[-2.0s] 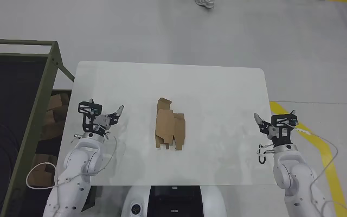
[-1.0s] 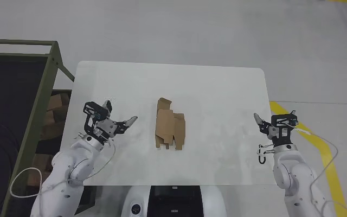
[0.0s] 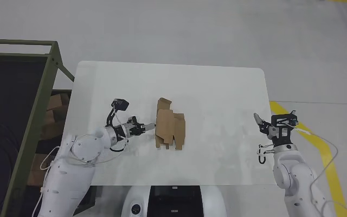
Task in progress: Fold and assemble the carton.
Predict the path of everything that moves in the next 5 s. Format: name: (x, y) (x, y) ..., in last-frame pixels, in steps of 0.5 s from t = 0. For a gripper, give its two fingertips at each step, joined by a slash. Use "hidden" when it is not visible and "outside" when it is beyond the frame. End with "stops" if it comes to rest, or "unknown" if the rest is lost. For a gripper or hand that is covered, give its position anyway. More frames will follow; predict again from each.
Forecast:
robot's left gripper: (136, 121)/(156, 126) (138, 121)/(157, 122) (139, 122)/(158, 122) (147, 125)/(159, 122) (152, 121)/(163, 114) (157, 121)/(168, 115) (163, 121)/(169, 118) (167, 119)/(167, 119) (165, 123)/(165, 123) (167, 123)/(167, 123) (170, 118)/(170, 118)
robot's right gripper: (252, 114)/(289, 111) (252, 114)/(289, 111) (252, 114)/(289, 111) (252, 114)/(289, 111) (252, 114)/(289, 111) (252, 114)/(289, 111) (252, 114)/(289, 111) (252, 114)/(289, 111) (252, 114)/(289, 111) (246, 117)/(281, 112) (215, 131)/(240, 114)

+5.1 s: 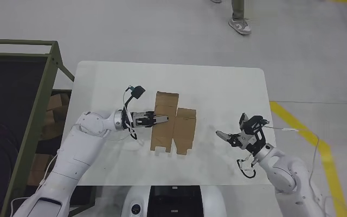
brown cardboard carton: (173, 124) (174, 126) (176, 133) (180, 139) (181, 137) (183, 135) (186, 136) (187, 137) stops
robot's left gripper: (169, 118)/(169, 118) (168, 118)/(168, 118) (173, 130)/(173, 130) (175, 134)/(175, 134) (175, 130)/(176, 130) (176, 129)/(176, 129) (180, 130)/(180, 130) (181, 131)/(181, 132) (182, 132)/(182, 132) (181, 130)/(181, 133) (169, 113)/(167, 136)
robot's right gripper: (215, 133)/(238, 116) (215, 134)/(238, 116) (215, 155)/(223, 130) (214, 155)/(223, 130) (206, 159)/(213, 133) (205, 154)/(212, 130) (196, 158)/(202, 133) (195, 150)/(198, 135) (193, 145)/(194, 142) (193, 144)/(193, 144) (194, 145)/(194, 145)

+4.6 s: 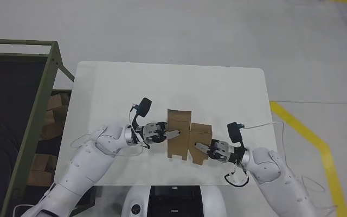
robot's left gripper: (180, 125)/(179, 134) (167, 112)/(165, 135) (168, 111)/(166, 133) (171, 107)/(168, 129) (175, 112)/(173, 129) (177, 115)/(176, 125) (178, 119)/(177, 124) (177, 121)/(177, 121) stops
robot's right gripper: (194, 143)/(194, 143) (194, 146)/(194, 145) (194, 146)/(194, 145) (193, 146)/(193, 146) (193, 147)/(193, 146) (194, 148)/(194, 148) (193, 148)/(193, 148) (193, 148)/(193, 148) (193, 152)/(194, 143) (206, 162)/(209, 133) (199, 168)/(202, 135)

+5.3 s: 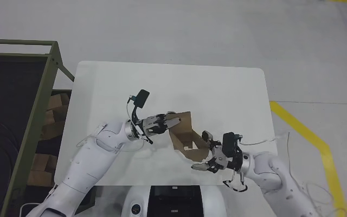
brown cardboard carton: (187, 138) (185, 139) (181, 137) (175, 127) (172, 119) (170, 113) (166, 103) stops
robot's left gripper: (181, 119)/(181, 119) (183, 117)/(183, 118) (181, 116)/(181, 116) (169, 105)/(169, 105) (165, 100)/(165, 100) (158, 89)/(158, 89) (152, 81)/(152, 81) stops
robot's right gripper: (192, 169)/(199, 135) (180, 176)/(190, 139) (178, 173)/(190, 137) (204, 169)/(207, 133) (207, 163)/(208, 129) (204, 163)/(203, 130) (195, 153)/(193, 128) (192, 146)/(189, 125) (188, 140)/(185, 125) (187, 136)/(185, 126) (187, 129)/(187, 129)

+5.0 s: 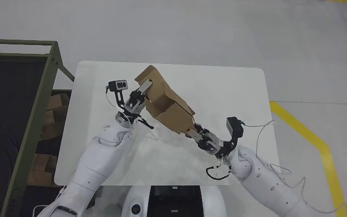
brown cardboard carton: (166, 102) (169, 106) (184, 111) (188, 122) (191, 130) (188, 137) (187, 136) (186, 136) (185, 138) (185, 140) (184, 142)
robot's left gripper: (151, 80)/(151, 80) (159, 82)/(146, 84) (149, 84)/(130, 86) (153, 98)/(136, 109) (155, 105)/(137, 117) (167, 114)/(157, 132) (166, 119)/(157, 141) (170, 126)/(160, 149) (173, 133)/(162, 156) (174, 136)/(162, 158) (173, 136)/(161, 158)
robot's right gripper: (187, 129)/(187, 129) (191, 130)/(191, 130) (200, 134)/(200, 133) (207, 143)/(207, 142) (213, 144)/(213, 144) (204, 153)/(204, 153) (206, 149)/(206, 149) (206, 149)/(206, 149) (205, 149)/(205, 149) (201, 152)/(201, 151) (200, 152)/(200, 152)

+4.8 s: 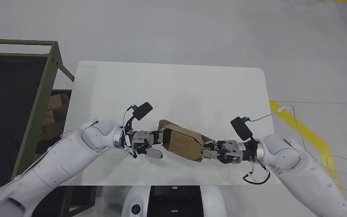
brown cardboard carton: (184, 141) (183, 142) (182, 144) (179, 145) (176, 145) (175, 139) (175, 131) (177, 131) (180, 132) (183, 133) (184, 132)
robot's left gripper: (173, 135)/(160, 158) (175, 138)/(162, 159) (178, 140)/(165, 160) (181, 144)/(171, 160) (180, 149)/(176, 155) (176, 146)/(176, 146) (175, 133)/(174, 133) (177, 134)/(177, 135) (182, 135)/(182, 135) (183, 139)/(183, 139) (184, 141)/(184, 141)
robot's right gripper: (200, 152)/(200, 152) (201, 154)/(201, 153) (199, 155)/(199, 154) (196, 154)/(196, 154) (196, 152)/(196, 152) (197, 153)/(196, 150) (213, 170)/(208, 132) (209, 174)/(206, 134) (201, 171)/(200, 137) (193, 155)/(195, 128) (194, 151)/(197, 122)

